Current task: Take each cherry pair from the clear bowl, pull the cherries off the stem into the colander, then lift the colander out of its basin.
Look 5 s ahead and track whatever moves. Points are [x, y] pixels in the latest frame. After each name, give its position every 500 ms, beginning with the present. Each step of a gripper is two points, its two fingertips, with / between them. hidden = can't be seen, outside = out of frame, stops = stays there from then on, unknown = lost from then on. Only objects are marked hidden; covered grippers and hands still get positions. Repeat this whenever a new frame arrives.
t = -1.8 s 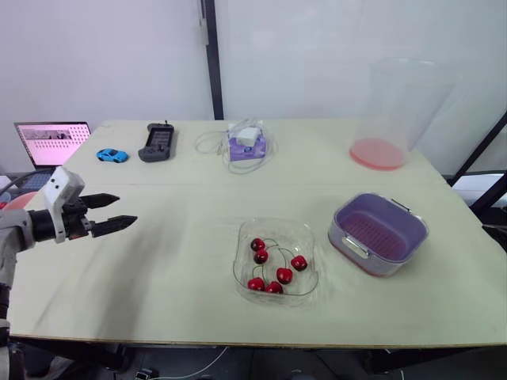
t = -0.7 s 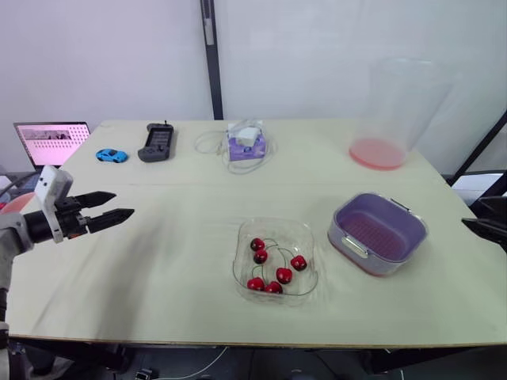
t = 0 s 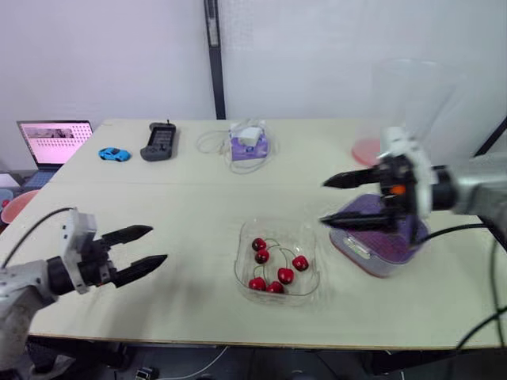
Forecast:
red cherry: [261, 256] [261, 256] [261, 256] [261, 256] [259, 256] [257, 255] [263, 246] [278, 226] [277, 218] [270, 218] [266, 219]
red cherry: [257, 245] [257, 245] [257, 245] [257, 245] [257, 244] [256, 243] [258, 236] [264, 218] [260, 214] [252, 217] [248, 218]
green forked cherry stem: [271, 244] [271, 244] hidden hidden hidden hidden hidden [273, 196] [264, 198] [256, 201] [253, 202]
left gripper: [153, 228]/[168, 256] [173, 219]/[187, 248] [178, 217]/[192, 246] [183, 215]/[197, 244] [187, 214]/[200, 243] [188, 215]/[201, 244] [194, 207]/[205, 233] [209, 187]/[216, 207] [237, 186]/[240, 205] [256, 191]/[262, 211] [266, 190]/[277, 209]
right gripper: [322, 184]/[318, 220] [278, 222]/[271, 256] [269, 230]/[263, 258] [260, 238]/[255, 260] [255, 245]/[250, 261] [256, 248]/[250, 261] [262, 241]/[258, 249] [275, 219]/[272, 225] [273, 211]/[270, 216] [266, 210]/[263, 216] [262, 212]/[259, 217]

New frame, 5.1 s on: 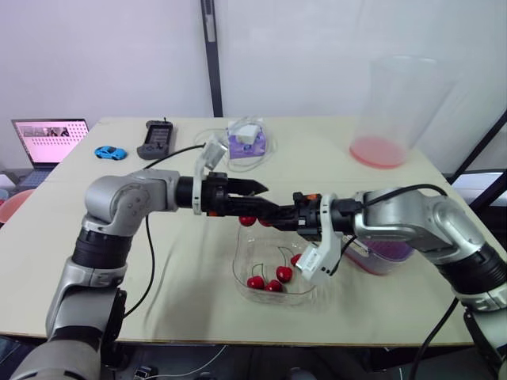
red cherry: [265, 219] [267, 219] [270, 213] [273, 214] [277, 214] [279, 214] [286, 215] [315, 220] [353, 230] [375, 236] hidden
red cherry: [247, 218] [250, 218] [253, 214] [255, 215] [257, 216] [259, 216] [261, 216] [262, 214] [260, 212] [261, 210] [268, 208]
green forked cherry stem: [252, 202] [254, 203] [257, 199] [259, 200] [261, 201] [263, 201] [265, 201] [268, 200] [266, 198] [267, 196] [273, 195]
left gripper: [269, 189]/[280, 208] [276, 197]/[276, 199] [274, 192]/[276, 196] [277, 193]/[278, 196] [280, 194]/[281, 196] [283, 194]/[283, 196] [285, 193]/[285, 195] [285, 190]/[285, 193] [282, 188]/[282, 191] [282, 186]/[282, 188] [288, 184]/[288, 186]
right gripper: [261, 212]/[258, 218] [263, 211]/[260, 217] [267, 199]/[284, 232] [270, 201]/[278, 229] [272, 204]/[271, 226] [275, 206]/[267, 224] [282, 207]/[275, 225] [312, 208]/[305, 227] [358, 201]/[350, 227] [372, 189]/[362, 217] [312, 193]/[299, 220]

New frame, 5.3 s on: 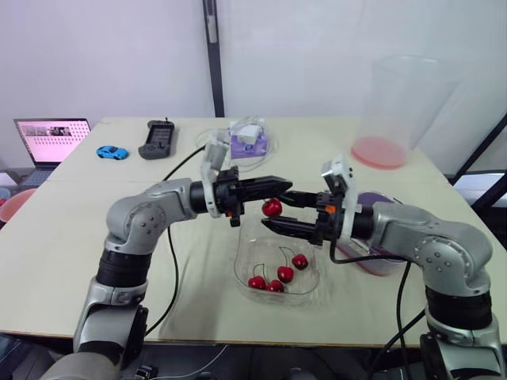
red cherry: [272, 207] [272, 207] [270, 205] [277, 214] [311, 212] [341, 218] [370, 228] [398, 237] [398, 238] stops
green forked cherry stem: [276, 194] [276, 192] [274, 191] [277, 192] [276, 191] [273, 194] [271, 198] [268, 202] [214, 239] [160, 275] [160, 275]
left gripper: [292, 183]/[292, 185] [293, 181]/[293, 184] [292, 181]/[292, 183] [292, 182]/[292, 184] [291, 180]/[291, 183] [288, 183]/[288, 185] [285, 187]/[285, 189] [281, 191]/[281, 193] [226, 227]/[227, 230] [171, 264]/[173, 266] [179, 242]/[182, 257]
right gripper: [276, 196]/[261, 221] [273, 198]/[259, 215] [270, 199]/[260, 211] [276, 208]/[267, 219] [310, 205]/[301, 217] [328, 190]/[321, 209] [339, 173]/[336, 199] [351, 156]/[352, 190] [331, 165]/[334, 200] [311, 175]/[316, 211] [306, 184]/[306, 220]

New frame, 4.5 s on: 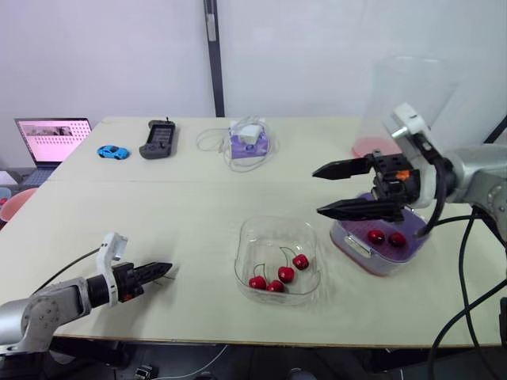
red cherry: [299, 262] [299, 262] [299, 262] [299, 262] [299, 262] [298, 262] [292, 259] [280, 253] [278, 250] [275, 246] [273, 238]
red cherry: [284, 275] [284, 275] [284, 275] [284, 275] [284, 275] [284, 274] [277, 269] [264, 261] [263, 260] [262, 258] [259, 249]
green forked cherry stem: [285, 253] [285, 253] [285, 253] [285, 253] hidden hidden hidden hidden hidden [262, 238] [260, 230]
left gripper: [171, 264]/[173, 266] [179, 242]/[182, 257] [188, 220]/[191, 247] [197, 222]/[203, 251] [198, 224]/[205, 253] [199, 224]/[206, 252] [200, 222]/[208, 251] [201, 222]/[209, 250] [202, 221]/[210, 250] [203, 220]/[211, 249] [205, 215]/[213, 243]
right gripper: [311, 175]/[316, 211] [306, 184]/[306, 220] [301, 193]/[296, 229] [292, 233]/[285, 268] [291, 246]/[283, 276] [292, 251]/[285, 274] [291, 253]/[286, 268] [280, 247]/[276, 261] [279, 244]/[273, 261] [277, 240]/[271, 259] [275, 232]/[269, 247]

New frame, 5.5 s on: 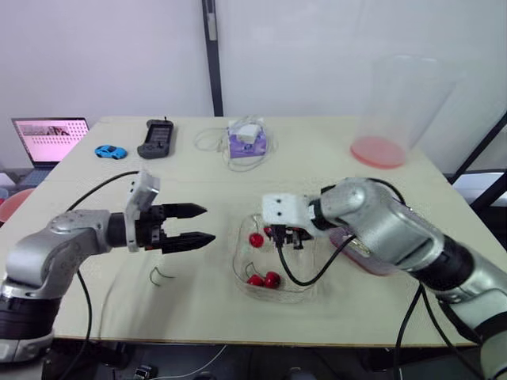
red cherry: [271, 230] [284, 197] [286, 190] [281, 188] [281, 186] [281, 184] [281, 182] [280, 181] [278, 181] [275, 186] [275, 199]
red cherry: [256, 240] [265, 206] [264, 196] [263, 200] [263, 197] [263, 194] [263, 193] [262, 192] [260, 191] [256, 193] [254, 201]
green forked cherry stem: [257, 221] [272, 184] [275, 175] [271, 175] [271, 172] [270, 170] [270, 169] [269, 167] [268, 166] [267, 169] [270, 178]
left gripper: [208, 210]/[215, 237] [212, 160]/[222, 174] [248, 158]/[260, 174] [270, 154]/[284, 170] [275, 154]/[283, 164] [279, 153]/[283, 158] [272, 153]/[278, 158] [267, 151]/[276, 157] [269, 149]/[274, 152] [274, 153]/[275, 155] [282, 166]/[284, 168]
right gripper: [273, 223]/[268, 235] [283, 189]/[283, 205] [285, 180]/[282, 198] [280, 178]/[276, 197] [280, 176]/[276, 195] [280, 174]/[276, 192] [280, 172]/[276, 191] [279, 171]/[275, 190] [279, 170]/[273, 190] [292, 163]/[280, 188] [299, 173]/[282, 201]

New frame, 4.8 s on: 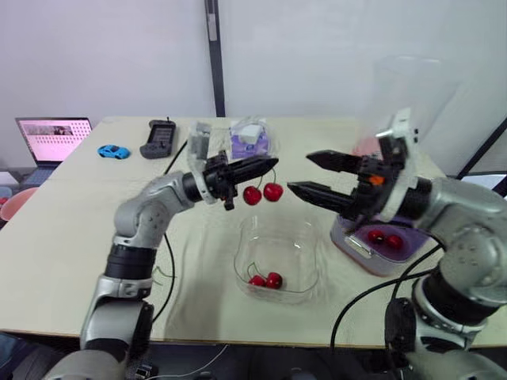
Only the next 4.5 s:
red cherry: [273, 192] [280, 209] [282, 211] [285, 219] [289, 226] [347, 199] [361, 211] hidden hidden hidden
red cherry: [252, 196] [258, 209] [260, 211] [260, 210] [261, 210] [261, 205] [259, 208] [259, 208] [262, 206] [265, 204]
green forked cherry stem: [266, 172] [276, 188] [279, 190] [279, 190] [280, 191] [279, 185] [276, 189] [277, 188] [280, 186] [283, 183]
left gripper: [277, 158]/[279, 161] [290, 177]/[291, 179] [292, 179]/[293, 181] [293, 178]/[294, 181] [294, 178]/[294, 180] [292, 171]/[293, 173] [289, 176]/[290, 178] [290, 176]/[291, 179] [293, 173]/[294, 175] [297, 170]/[297, 172]
right gripper: [306, 156]/[287, 184] [289, 199]/[275, 225] [284, 203]/[273, 218] [286, 211]/[276, 224] [289, 218]/[279, 231] [347, 192]/[338, 203] [372, 193]/[357, 213] [359, 194]/[343, 215] [320, 195]/[307, 211] [282, 195]/[271, 207]

